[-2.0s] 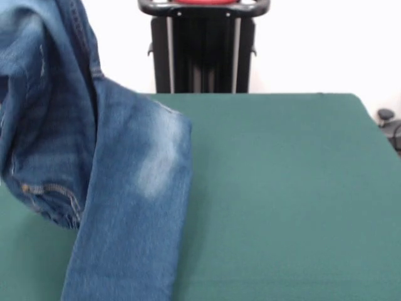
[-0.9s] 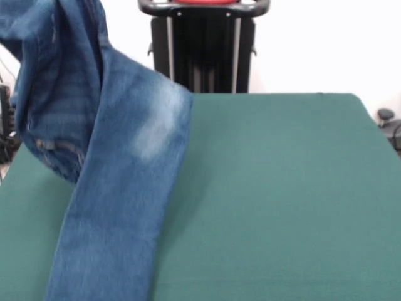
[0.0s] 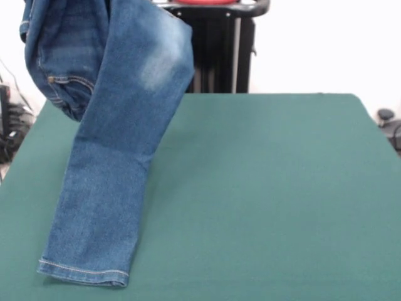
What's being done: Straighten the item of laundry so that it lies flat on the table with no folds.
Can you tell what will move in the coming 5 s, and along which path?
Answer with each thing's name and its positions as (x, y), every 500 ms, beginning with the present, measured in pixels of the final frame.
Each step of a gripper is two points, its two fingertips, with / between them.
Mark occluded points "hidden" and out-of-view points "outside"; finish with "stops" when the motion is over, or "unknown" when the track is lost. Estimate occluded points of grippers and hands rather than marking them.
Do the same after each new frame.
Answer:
blue jeans: (101, 89) (107, 89) (102, 93) (98, 100) (98, 113) (88, 130) (74, 147) (69, 151) stops
gripper: outside outside outside outside outside outside (106, 35)/(89, 34) (137, 63)/(120, 64) (165, 71)/(147, 74) (172, 74)/(154, 77) (172, 78)/(154, 79)

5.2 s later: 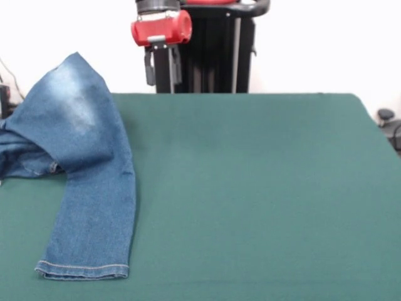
gripper: (176, 83)/(158, 84) (178, 97)/(159, 98) (157, 101)/(140, 100) (137, 98)/(121, 95) (128, 110)/(111, 106) (127, 124)/(111, 120) (125, 127)/(109, 123) (120, 119)/(103, 115) (103, 97)/(83, 94) (97, 90)/(77, 87) (99, 89)/(78, 87)

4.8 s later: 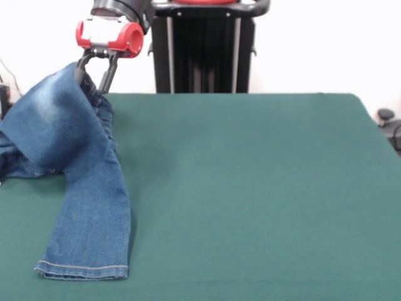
gripper: (98, 89)/(78, 86) (101, 85)/(80, 82) (99, 57)/(78, 53) (93, 46)/(72, 42) (106, 63)/(86, 59) (118, 78)/(98, 75) (127, 96)/(109, 92) (120, 98)/(102, 94) (116, 71)/(91, 68) (104, 48)/(75, 43) (102, 45)/(72, 40)

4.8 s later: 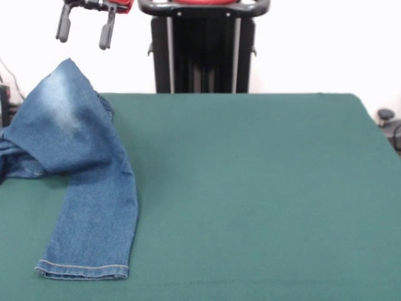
gripper: (99, 44)/(69, 38) (105, 52)/(74, 46) (112, 78)/(83, 74) (115, 112)/(88, 109) (110, 135)/(84, 131) (112, 143)/(87, 139) (108, 126)/(82, 122) (153, 97)/(135, 98) (154, 94)/(134, 98) (106, 99)/(84, 97) (67, 90)/(43, 83)

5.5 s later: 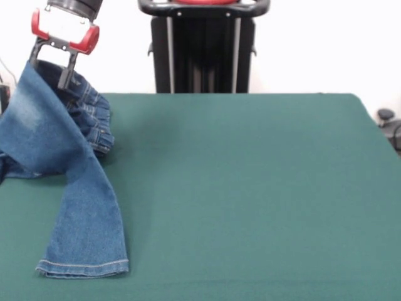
blue jeans: (57, 150) (57, 150) (59, 151) (64, 153) (64, 153) (64, 153) (65, 154) (65, 156) (64, 159) (66, 159) (70, 157)
gripper: (59, 86)/(35, 77) (59, 82)/(35, 73) (69, 66)/(45, 57) (66, 52)/(42, 42) (65, 62)/(42, 52) (85, 90)/(63, 82) (98, 107)/(77, 100) (96, 122)/(76, 116) (72, 123)/(72, 123) (73, 122)/(73, 122) (99, 116)/(99, 116)

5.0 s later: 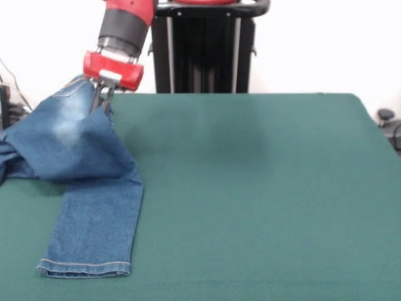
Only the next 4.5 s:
blue jeans: (70, 157) (83, 132) (101, 105) (117, 86) (138, 56) (161, 38) (167, 34) (174, 31) (180, 22) (178, 16)
gripper: (99, 116)/(99, 116) (118, 48)/(118, 48) outside outside outside outside outside outside outside outside

